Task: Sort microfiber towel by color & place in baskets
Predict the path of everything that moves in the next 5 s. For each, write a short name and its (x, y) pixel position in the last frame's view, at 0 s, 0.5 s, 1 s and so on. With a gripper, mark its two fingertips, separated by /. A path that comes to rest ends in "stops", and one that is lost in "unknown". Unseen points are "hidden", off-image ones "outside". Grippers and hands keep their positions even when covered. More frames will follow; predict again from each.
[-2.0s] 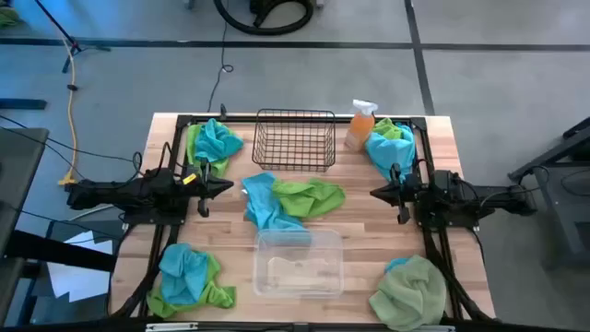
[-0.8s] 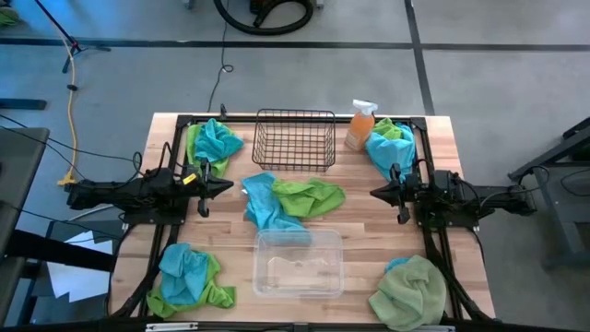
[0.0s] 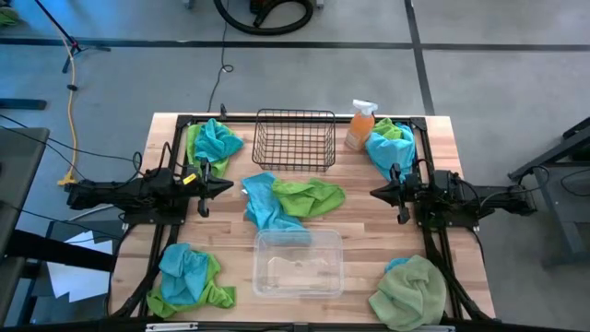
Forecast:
teal towel: (217, 140) (217, 140) (217, 140) (217, 140) (217, 140) (217, 140) (217, 140) (217, 144) (217, 143) (230, 118) (234, 113)
robot's left gripper: (234, 184)/(234, 184) (231, 174)/(231, 174) (204, 139)/(204, 139) (211, 134)/(217, 136) (217, 129)/(227, 131) (207, 133)/(218, 134) (211, 145)/(222, 143) (213, 148)/(220, 147) (216, 145)/(216, 145) (220, 103)/(220, 103) (219, 87)/(219, 87)

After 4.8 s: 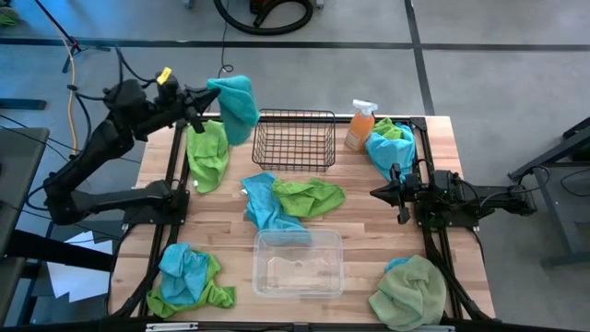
teal towel: (237, 107) (230, 121) (247, 160) (258, 179) (268, 194) (304, 236) (312, 245) (308, 252) (305, 260) stops
robot's left gripper: (220, 88)/(220, 88) (229, 90)/(229, 90) (240, 134)/(240, 134) (238, 151)/(238, 151) (267, 172)/(267, 172) (300, 230)/(300, 230) (317, 244)/(317, 244) (294, 266)/(294, 266) (300, 258)/(300, 258) (301, 263)/(301, 263) (303, 262)/(303, 262)

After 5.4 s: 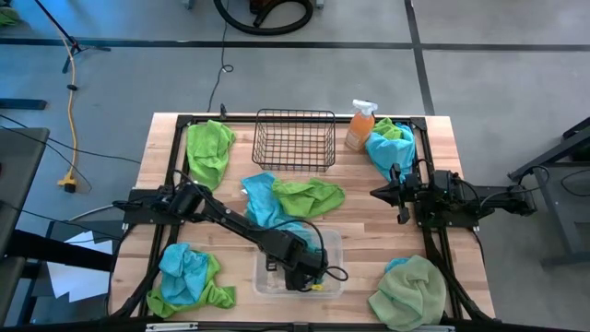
robot's left gripper: (302, 264)/(302, 264) (308, 266)/(307, 266) (315, 262)/(306, 264) (316, 261)/(305, 264) (321, 254)/(310, 259) (319, 227)/(312, 239) (316, 197)/(314, 212) (276, 180)/(277, 192) (247, 183)/(248, 194) (249, 193)/(246, 204) (257, 200)/(252, 210)

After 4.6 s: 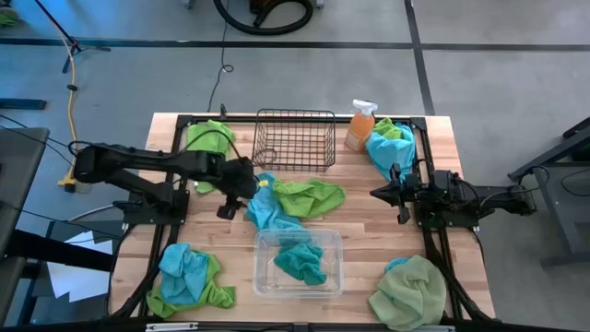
light blue towel: (270, 209) (270, 209) (272, 212) (273, 215) (267, 215) (254, 206) (259, 181) (272, 160) (283, 172) (306, 205) (314, 237)
robot's left gripper: (251, 196)/(247, 207) (257, 201)/(252, 210) (260, 205)/(256, 214) (256, 210)/(256, 210) (250, 202)/(250, 202) (235, 190)/(235, 190) (248, 168)/(248, 168) (261, 140)/(261, 140) (269, 151)/(269, 151) (298, 192)/(298, 192) (311, 233)/(311, 233)

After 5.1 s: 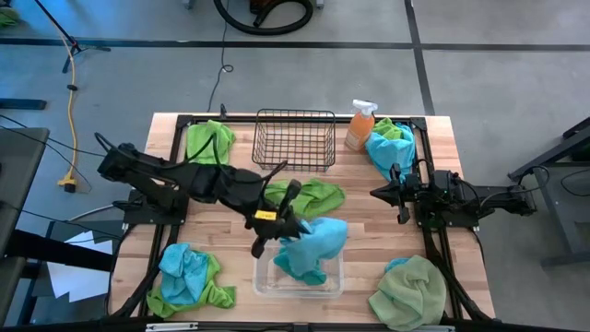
light blue towel: (314, 243) (310, 253) (307, 262) stops
robot's left gripper: (310, 236)/(310, 236) (312, 252)/(312, 252) (306, 258)/(306, 258) (304, 262)/(304, 262) (301, 268)/(301, 268) (300, 269)/(300, 269) (308, 270)/(301, 271) (312, 263)/(300, 265) (309, 252)/(297, 254) (293, 187)/(288, 202) (267, 196)/(263, 211)

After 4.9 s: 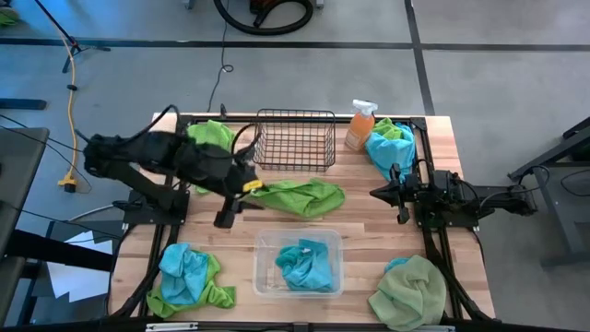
light blue towel: (183, 273) (183, 273) (183, 273) (183, 273) (183, 273) (183, 273) (183, 274) (183, 275) (184, 277) (186, 277) (206, 243)
robot's left gripper: (268, 191)/(264, 206) (262, 209)/(259, 223) (263, 206)/(261, 220) (264, 204)/(263, 217) (226, 226)/(224, 237) (185, 244)/(187, 255) (176, 253)/(182, 264) (180, 260)/(186, 270) (183, 263)/(184, 266) (184, 264)/(184, 264) (194, 228)/(194, 228)

